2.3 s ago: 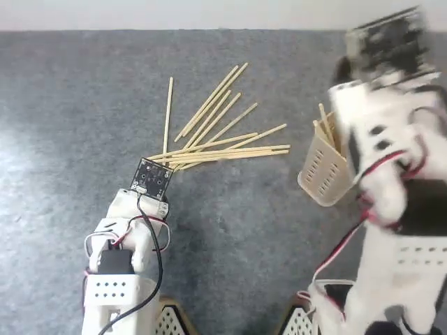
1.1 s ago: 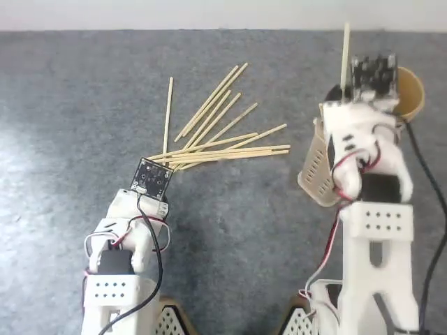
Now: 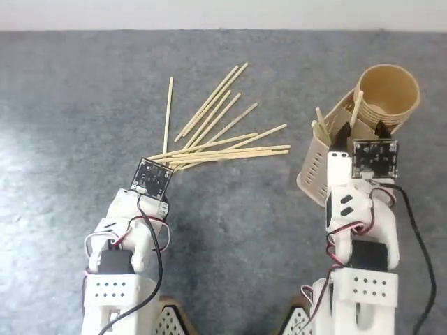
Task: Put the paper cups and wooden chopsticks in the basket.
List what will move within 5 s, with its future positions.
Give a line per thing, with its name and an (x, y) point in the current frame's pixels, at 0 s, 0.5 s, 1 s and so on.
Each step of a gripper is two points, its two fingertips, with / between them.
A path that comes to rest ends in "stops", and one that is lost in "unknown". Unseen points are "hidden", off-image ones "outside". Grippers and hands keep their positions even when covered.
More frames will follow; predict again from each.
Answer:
left gripper: (155, 195)/(162, 198) (155, 195)/(162, 198) (155, 195)/(162, 198) (155, 195)/(162, 198) (155, 195)/(162, 198) (155, 195)/(162, 198) (153, 193)/(167, 196) (164, 164)/(183, 179) (185, 138)/(201, 164) (205, 138)/(217, 167) (217, 138)/(226, 167)
right gripper: (348, 123)/(380, 121) (367, 96)/(404, 99) (381, 91)/(423, 96) (362, 146)/(402, 150) (345, 192)/(381, 194) (333, 200)/(359, 200) (326, 207)/(344, 206) (327, 207)/(342, 207) (327, 206)/(341, 206) (327, 208)/(340, 208) (331, 212)/(343, 212)

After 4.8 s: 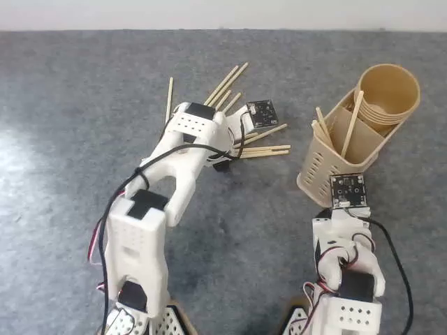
wooden chopstick: (231, 151) (231, 151) (231, 151) (233, 149) (236, 148) (237, 148) (237, 143) (232, 137) (226, 133) (227, 124) (221, 118)
wooden chopstick: (229, 157) (229, 156) (230, 156) (230, 149) (241, 149) (242, 150) (238, 143) (234, 137) (233, 134) (239, 124) (227, 124)
wooden chopstick: (202, 147) (200, 142) (198, 137) stops
left gripper: (217, 138)/(226, 168) (218, 137)/(225, 164) (218, 137)/(223, 160) (225, 144)/(227, 154) (233, 146)/(235, 154) (230, 147)/(232, 154) (224, 143)/(226, 149) (219, 138)/(221, 144) (212, 142)/(216, 147) (215, 148)/(220, 151) (215, 149)/(222, 151)
right gripper: (328, 209)/(340, 209) (337, 216)/(348, 216) (346, 223)/(356, 224) (348, 223)/(359, 224) stops

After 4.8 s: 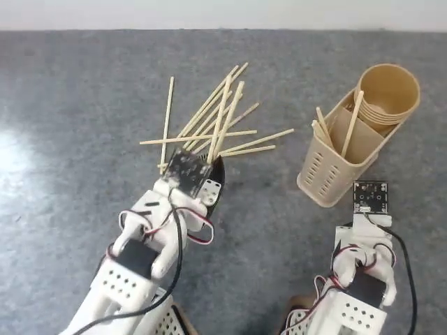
wooden chopstick: (219, 121) (223, 114) (256, 81) (331, 68) (377, 59) (390, 74) (403, 89) (391, 94) (379, 96) (371, 113) (365, 134)
wooden chopstick: (227, 124) (228, 124) (258, 96) (331, 75) (385, 57) (396, 77) (407, 97) (396, 100) (384, 104) (378, 122) (374, 144)
left gripper: (213, 154)/(220, 156) (217, 141)/(226, 144) (249, 110)/(259, 114) (321, 102)/(330, 105) (369, 82)/(379, 87) (376, 98)/(385, 103) (383, 113)/(391, 120) (374, 117)/(382, 123) (361, 120)/(369, 126) (356, 121)/(368, 132) (354, 122)/(369, 138)

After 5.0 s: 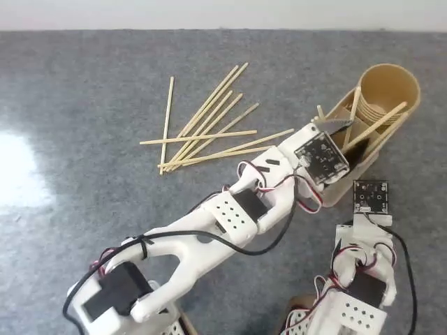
wooden chopstick: (349, 128) (348, 128) (350, 128) (350, 128) (350, 128) (350, 128) (351, 127) (356, 123) (358, 120) stops
wooden chopstick: (365, 134) hidden hidden hidden hidden (347, 216) (347, 216) (347, 216) (353, 214) hidden hidden
wooden chopstick: (374, 144) (372, 145) (374, 145) (374, 145) (374, 145) (374, 145) (375, 144) (380, 140) (382, 137) stops
beige plastic basket: (348, 148) (348, 148) (348, 148) (348, 148) (348, 148) (348, 148) (349, 147) (353, 144) (356, 141) stops
stack of brown paper cups: (386, 99) (386, 99) (386, 99) (386, 99) (386, 99) (386, 99) (387, 98) (392, 95) (394, 92) stops
left gripper: (354, 122)/(369, 138) (354, 132)/(360, 137) (342, 132)/(345, 137) (324, 161)/(328, 172) (307, 190)/(310, 207) (303, 207)/(305, 229) (316, 207)/(316, 229) (325, 208)/(324, 225) (336, 209)/(335, 217) (359, 211)/(359, 218) (371, 202)/(371, 208)
right gripper: (351, 221)/(361, 223) (351, 221)/(361, 223) (351, 221)/(361, 223) (365, 227)/(375, 229) (379, 232)/(388, 235) (400, 241)/(408, 245) (424, 253)/(431, 258) (425, 254)/(432, 259) (425, 252)/(432, 258) (428, 251)/(435, 257) (436, 251)/(442, 257)

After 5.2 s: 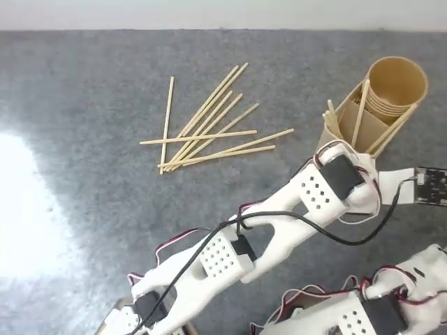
wooden chopstick: hidden hidden hidden (397, 50) (389, 32) (399, 48) (405, 64) (411, 80) hidden (378, 137) (378, 137)
left gripper: (372, 195)/(372, 200) (386, 178)/(387, 183) (403, 138)/(405, 144) (386, 55)/(392, 60) (376, 48)/(384, 52) (381, 69)/(388, 74) (383, 84)/(390, 90) (384, 98)/(391, 105) (398, 85)/(414, 98) (370, 78)/(387, 97) (258, 57)/(276, 69)
right gripper: (440, 251)/(446, 258) (432, 248)/(439, 254) (413, 242)/(421, 247) (406, 240)/(414, 245) (401, 237)/(409, 242) (397, 235)/(406, 239) (395, 233)/(404, 238) stops

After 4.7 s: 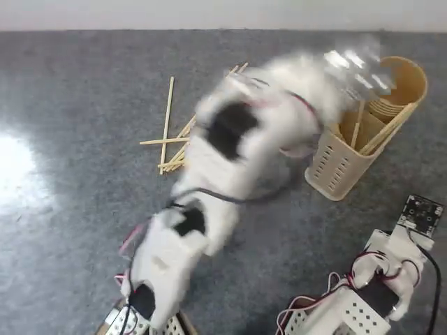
wooden chopstick: (198, 137) (198, 137) (198, 137) (198, 137) (198, 137) (198, 137) (198, 137) (198, 137) (197, 136) (196, 140) (197, 150)
left gripper: (348, 77)/(363, 98) (198, 44)/(217, 50) (117, 93)/(139, 97) (126, 144)/(142, 148) (134, 183)/(147, 186) (139, 196)/(151, 199) (138, 199)/(149, 202) stops
right gripper: (393, 232)/(402, 236) (393, 232)/(402, 236) (390, 229)/(400, 233) (384, 224)/(403, 229) (385, 209)/(412, 211) (356, 175)/(383, 167) (282, 156)/(298, 134) (237, 159)/(241, 130) (214, 159)/(216, 131) (207, 161)/(209, 136) (207, 163)/(209, 147)

